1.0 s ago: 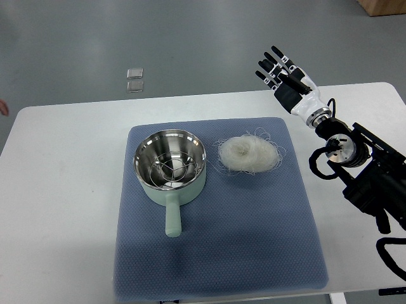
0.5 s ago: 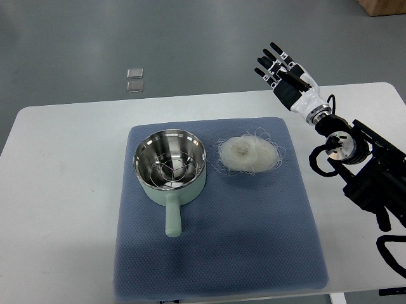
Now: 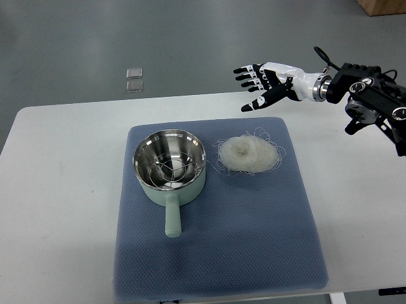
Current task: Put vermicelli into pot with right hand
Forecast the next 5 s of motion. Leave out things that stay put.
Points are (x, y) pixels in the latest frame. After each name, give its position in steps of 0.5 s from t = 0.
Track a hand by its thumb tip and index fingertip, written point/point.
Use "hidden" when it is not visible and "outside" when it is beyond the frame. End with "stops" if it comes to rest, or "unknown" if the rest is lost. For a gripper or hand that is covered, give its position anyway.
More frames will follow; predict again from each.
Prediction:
white vermicelli bundle: (249, 154) (249, 154) (249, 154) (247, 154) (242, 154) (278, 100) (272, 87) (210, 97) (162, 146) (159, 165) (159, 167)
black and white robot hand: (242, 110)/(234, 72) (278, 139)/(249, 112) (272, 155)/(246, 127) (268, 167)/(245, 135) (261, 161)/(243, 137) (291, 95)/(272, 70) (288, 74)/(266, 51) (224, 80)/(199, 60) (171, 131)/(150, 112) (169, 160)/(140, 137) (197, 104)/(164, 62)

